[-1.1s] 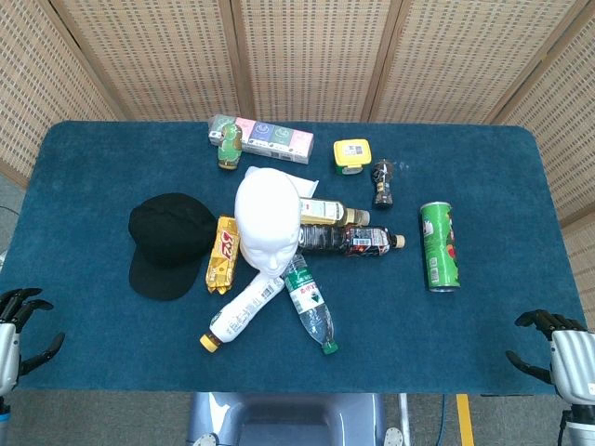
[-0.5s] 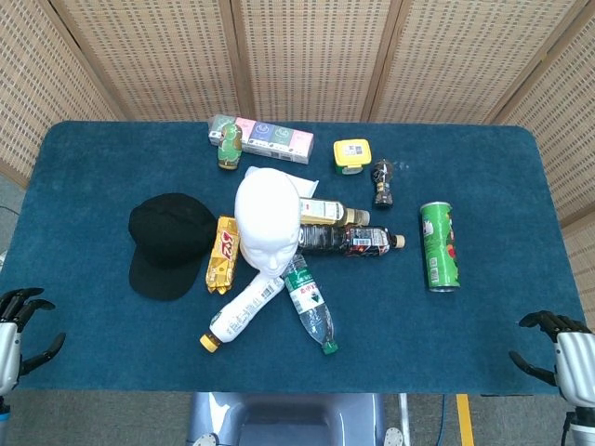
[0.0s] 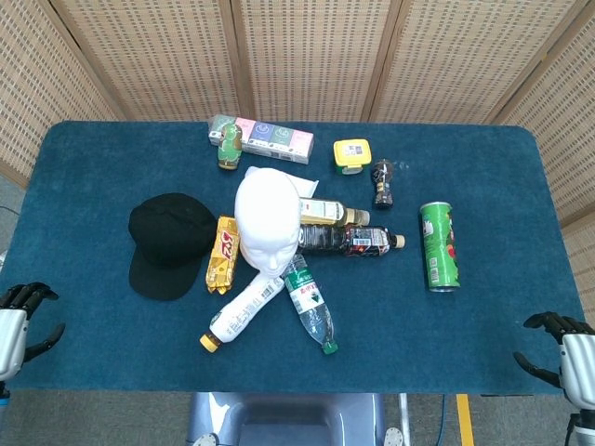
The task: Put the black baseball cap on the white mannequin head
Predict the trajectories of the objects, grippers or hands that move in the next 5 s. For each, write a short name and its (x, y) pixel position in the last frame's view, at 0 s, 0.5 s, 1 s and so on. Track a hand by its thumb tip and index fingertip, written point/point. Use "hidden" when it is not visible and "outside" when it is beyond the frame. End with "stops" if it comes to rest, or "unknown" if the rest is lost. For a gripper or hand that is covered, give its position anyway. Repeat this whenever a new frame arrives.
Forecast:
black baseball cap: (170, 243) (170, 243) (170, 243) (170, 243) (170, 243) (171, 240) (174, 222) (178, 200) (179, 190) (172, 185) (151, 192)
left robot hand: (64, 324)/(59, 297) (98, 307)/(91, 292) (129, 300)/(124, 283) (149, 299)/(145, 284) (152, 300)/(147, 286) (154, 293)/(150, 280) (159, 272)/(153, 259) (165, 245)/(156, 228) (158, 223)/(153, 205) (143, 208)/(137, 192) (120, 192)/(116, 173)
right robot hand: (514, 353)/(523, 325) (522, 356)/(533, 328) (528, 358)/(540, 330) (533, 360)/(546, 333) (532, 360)/(545, 333) (535, 360)/(548, 333) (537, 358)/(550, 332) (548, 361)/(562, 334) stops

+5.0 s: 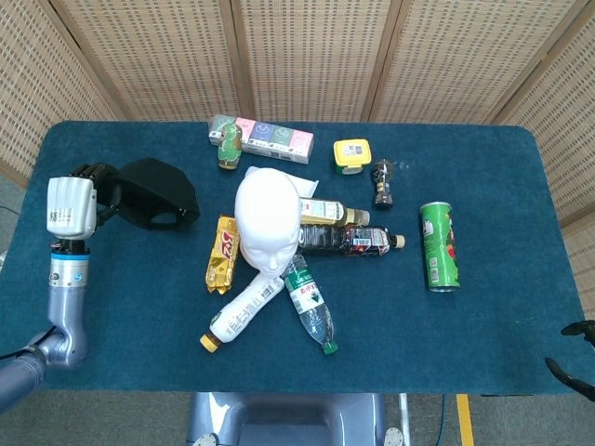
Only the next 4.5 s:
black baseball cap: (151, 192) (157, 156) (208, 129) (270, 137) (279, 167) (272, 193) (268, 204) (264, 207) stops
left robot hand: (120, 192)/(116, 173) (119, 161)/(115, 143) (171, 134)/(166, 112) (235, 143)/(232, 122) (242, 184)/(240, 165) (237, 220)/(236, 206) (234, 240)/(235, 222) (221, 254)/(227, 223) (172, 273)/(181, 228) (105, 296)/(102, 257)
right robot hand: (546, 358)/(561, 333) (546, 359)/(561, 333) (547, 360)/(563, 334) (556, 364)/(572, 338) (553, 364)/(570, 338) (550, 362)/(567, 336) (549, 362)/(564, 336) (549, 362)/(565, 336) (543, 358)/(558, 332) (530, 354)/(542, 327)

